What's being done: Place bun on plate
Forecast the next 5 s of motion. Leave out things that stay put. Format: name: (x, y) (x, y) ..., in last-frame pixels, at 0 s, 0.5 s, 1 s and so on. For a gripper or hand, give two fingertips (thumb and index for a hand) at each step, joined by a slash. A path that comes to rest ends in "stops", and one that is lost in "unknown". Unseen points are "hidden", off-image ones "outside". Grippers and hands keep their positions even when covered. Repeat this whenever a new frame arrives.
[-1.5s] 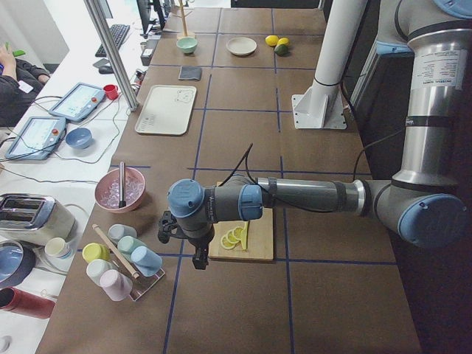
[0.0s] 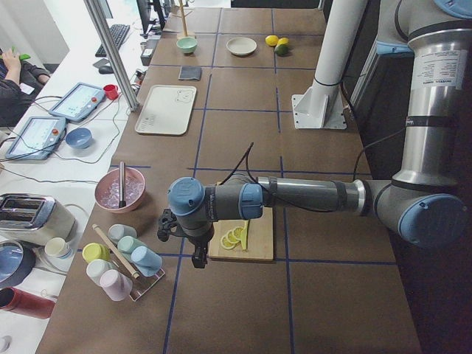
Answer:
cream round plate: (241, 46) (241, 46) (241, 46) (241, 46) (241, 46) (241, 46) (239, 46) (237, 50) (232, 67) (228, 84) (225, 98)
hand on the left: (18, 54)/(12, 49) (20, 59)/(14, 54) (23, 63)/(17, 58) (25, 66)/(19, 61) (27, 67)/(21, 62) (27, 68)/(22, 63) (29, 69)/(24, 64) stops
robot's right gripper: (233, 6)/(233, 1) (235, 17)/(236, 11) (239, 33)/(239, 28) (238, 41)/(239, 35) (239, 41)/(239, 37) (240, 41)/(240, 39) (240, 40)/(240, 40) (237, 36)/(237, 35) (224, 42)/(224, 42) (222, 70)/(222, 70) (229, 91)/(229, 91)

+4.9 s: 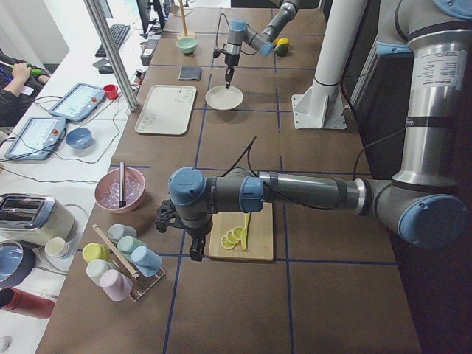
cream round plate: (224, 97) (227, 101) (230, 104) stops
robot's left gripper: (202, 256)/(207, 229) (202, 257)/(207, 230) (202, 257)/(207, 229) (199, 251)/(205, 224) (204, 203)/(208, 181) (220, 186)/(222, 167) (230, 191)/(231, 174) (235, 197)/(235, 180) (235, 196)/(235, 181) (234, 194)/(235, 183) (234, 192)/(235, 185)
robot's right gripper: (227, 88)/(227, 88) (234, 94)/(234, 94) (235, 94)/(235, 94) (233, 92)/(235, 89) (230, 76)/(232, 69) (224, 53)/(223, 45) (224, 31)/(222, 24) (226, 23)/(224, 17) stops

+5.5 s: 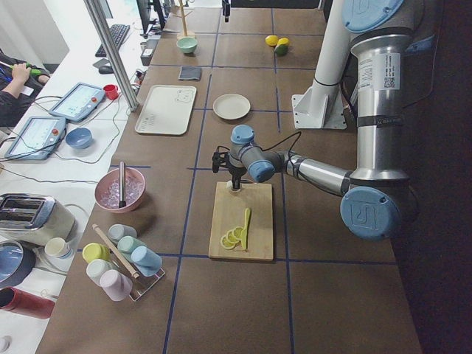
small white bun: (234, 187) (229, 172) (227, 154) (229, 128) (230, 105) (232, 103) (232, 102) (232, 104) stops
robot's left gripper: (235, 190)/(235, 185) (233, 183)/(234, 179) (225, 156)/(225, 152) (227, 126)/(227, 123) (231, 108)/(231, 105) (234, 103)/(234, 100) (234, 106)/(233, 103) (233, 107)/(232, 103) (233, 109)/(232, 101) (227, 108)/(227, 97) (213, 122)/(216, 110)
robot's right gripper: (227, 23)/(224, 16) (227, 23)/(225, 16) (227, 22)/(225, 15) (228, 21)/(227, 14) (232, 12)/(230, 6) (233, 8)/(232, 2) stops

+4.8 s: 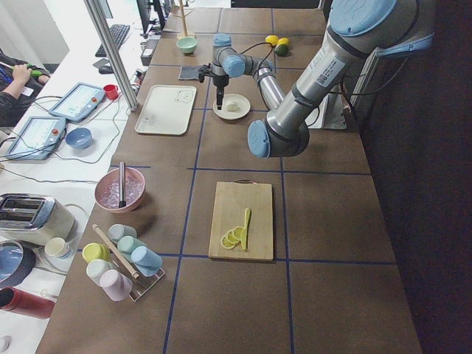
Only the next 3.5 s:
robot's left gripper: (220, 111)/(221, 100) (203, 139)/(209, 125) (182, 192)/(192, 174) (190, 253)/(198, 226) (205, 270)/(211, 242) (213, 275)/(218, 247) stops

